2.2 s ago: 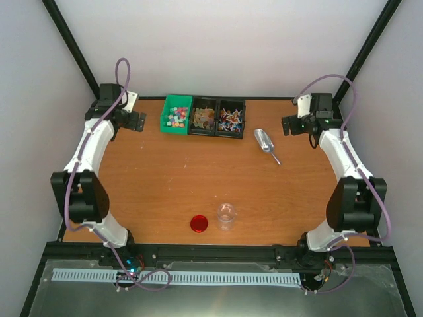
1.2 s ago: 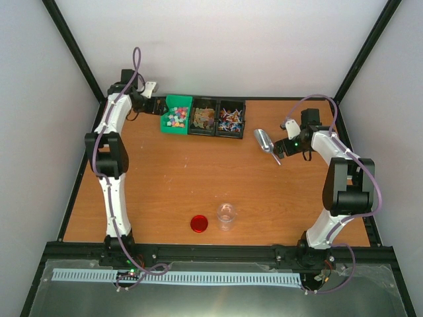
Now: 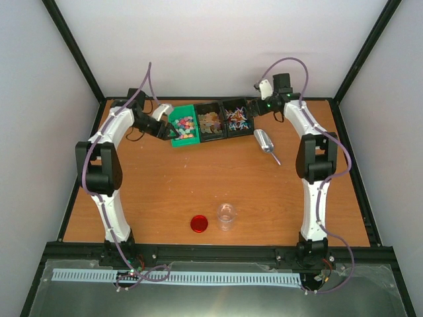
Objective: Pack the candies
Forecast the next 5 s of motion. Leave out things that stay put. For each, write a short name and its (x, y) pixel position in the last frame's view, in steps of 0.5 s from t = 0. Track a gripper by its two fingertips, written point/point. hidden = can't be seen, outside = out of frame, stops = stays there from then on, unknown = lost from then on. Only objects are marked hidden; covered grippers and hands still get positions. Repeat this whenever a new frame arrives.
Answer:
green and black candy bins: (211, 122) (211, 122) (206, 123) (199, 143) (192, 162) stops
metal scoop: (266, 144) (266, 144) (266, 144) (266, 144) (266, 144) (266, 144) (266, 144) (266, 144) (263, 146) (244, 148) (217, 151)
robot's left gripper: (169, 133)/(178, 136) (163, 123)/(175, 126) (160, 121)/(173, 124) (158, 125)/(171, 130) (162, 139)/(173, 143) (162, 134)/(175, 139) (162, 127)/(176, 132) (161, 125)/(175, 130) (161, 123)/(175, 128) (169, 117)/(179, 125) (197, 132)/(202, 144)
robot's right gripper: (247, 109)/(261, 103) (241, 113)/(250, 108) (238, 114)/(243, 111) (230, 127)/(234, 124) (219, 141)/(225, 132) (245, 127)/(260, 112) (266, 157)/(280, 145) (271, 157)/(280, 150) (270, 158)/(271, 157) (250, 154)/(250, 152) (227, 161)/(228, 159)

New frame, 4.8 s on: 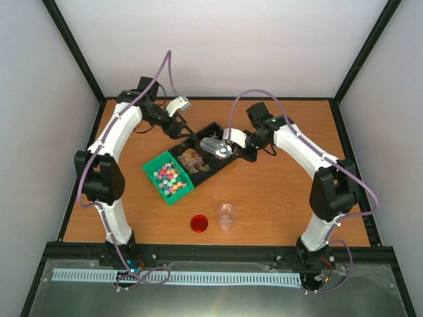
metal scoop: (220, 149) (212, 155) (210, 151) (204, 140) (205, 136) (207, 136) (210, 136) (220, 140) (229, 144) (236, 146) (234, 143)
robot's left gripper: (186, 124)/(193, 135) (201, 141)/(204, 149) (204, 146)/(204, 147) (197, 133)/(197, 134) (200, 130)/(200, 131) (201, 131)/(201, 131) (196, 119)/(199, 127) (182, 121)/(191, 129) (178, 136)/(186, 142) (181, 152)/(183, 153) (183, 157)/(185, 158)
robot's right gripper: (233, 157)/(234, 155) (224, 161)/(225, 159) (224, 160)/(224, 155) (227, 151)/(229, 131) (222, 143)/(223, 132) (222, 139)/(222, 136) (226, 135)/(226, 134) (240, 145)/(241, 143) (245, 148)/(246, 147) (242, 148)/(243, 147) (240, 144)/(241, 143)

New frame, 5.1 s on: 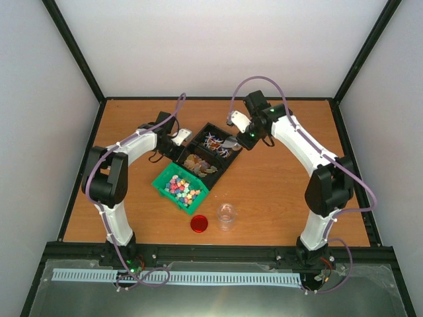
metal scoop: (233, 142) (233, 146) (230, 147) (224, 144) (223, 146) (225, 150) (225, 150) (225, 149) (227, 151) (232, 155) (238, 172)
robot's left gripper: (183, 157)/(185, 158) (183, 157)/(185, 158) (183, 157)/(185, 158) (183, 156)/(185, 157) (184, 156)/(185, 158) (183, 155)/(184, 156) (180, 155)/(181, 156) (179, 155)/(180, 156) (179, 154)/(180, 155) (175, 149)/(182, 156) (169, 132)/(183, 145)
robot's right gripper: (239, 143)/(240, 142) (236, 144)/(237, 143) (235, 148)/(236, 146) (227, 145)/(228, 144) (227, 152)/(228, 151) (229, 155)/(230, 154) (229, 156)/(230, 155) (230, 159)/(231, 158) (237, 153)/(237, 152) (245, 161)/(245, 160) (254, 174)/(254, 173)

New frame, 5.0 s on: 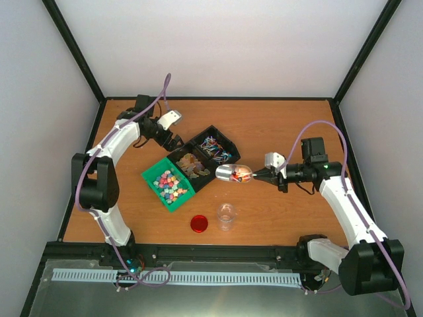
metal scoop: (239, 174) (243, 193) (247, 199) (251, 200) (250, 200) (249, 201) (249, 200) (246, 192) (242, 174) (235, 148) (224, 155)
robot's left gripper: (169, 131)/(183, 145) (169, 129)/(183, 143) (170, 127)/(184, 141) (170, 125)/(185, 139) (170, 123)/(185, 137) (170, 126)/(185, 140) (171, 128)/(185, 142) (171, 129)/(185, 143) (163, 133)/(178, 145) (160, 139)/(174, 148) (160, 146)/(174, 155)
robot's right gripper: (255, 176)/(255, 174) (260, 193)/(260, 192) (264, 199)/(264, 198) (267, 198)/(267, 196) (266, 198)/(266, 196) (264, 200)/(264, 198) (263, 197)/(263, 195) (263, 195)/(263, 193) (252, 170)/(252, 168) (246, 148)/(246, 147) (227, 161)/(228, 159)

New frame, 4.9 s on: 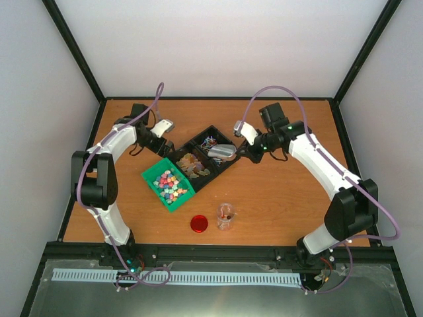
green and black candy bins: (191, 168) (191, 168) (191, 168) (192, 162) (194, 160) (196, 160) (198, 161) stops
metal scoop: (227, 152) (216, 162) (212, 167) (218, 160) (235, 133) (235, 131) (238, 140) (234, 142) stops
robot's left gripper: (160, 143)/(174, 152) (161, 149)/(174, 157) (163, 151)/(176, 157) (174, 149)/(181, 152) (184, 145)/(188, 147) (186, 146)/(189, 147) (189, 146)/(192, 148) (191, 146)/(193, 148) stops
robot's right gripper: (237, 154)/(237, 152) (225, 163)/(225, 162) (219, 168)/(220, 167) (225, 162)/(226, 161) (240, 139)/(241, 138) (243, 133)/(244, 132) (243, 138)/(244, 137) (238, 143)/(239, 142) (236, 144)/(237, 143) (235, 144)/(236, 143) (241, 147)/(242, 146)

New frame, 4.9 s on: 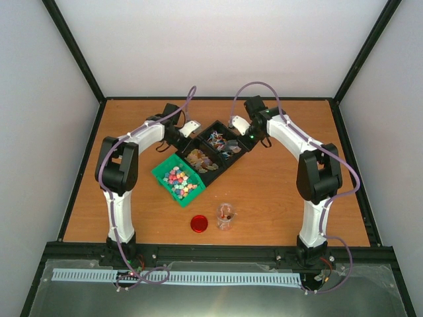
metal scoop: (235, 145) (232, 143) (226, 142) (224, 143) (225, 144) (226, 146) (229, 143) (233, 134) (239, 159) (245, 183) (249, 198)
robot's left gripper: (192, 147)/(194, 148) (194, 148)/(195, 149) (194, 149)/(195, 150) (194, 148)/(195, 149) (193, 147)/(194, 148) (192, 147)/(193, 148) (188, 149)/(191, 151) (176, 135)/(190, 144) (167, 124)/(183, 131) (167, 128)/(184, 134) (166, 129)/(183, 135)
robot's right gripper: (240, 147)/(241, 146) (240, 147)/(240, 146) (231, 145)/(232, 144) (229, 149)/(230, 148) (230, 154)/(231, 153) (235, 156)/(236, 156) (235, 149)/(236, 148) (244, 141)/(245, 140) (258, 164)/(258, 163) (263, 190)/(262, 188) (265, 197)/(265, 195)

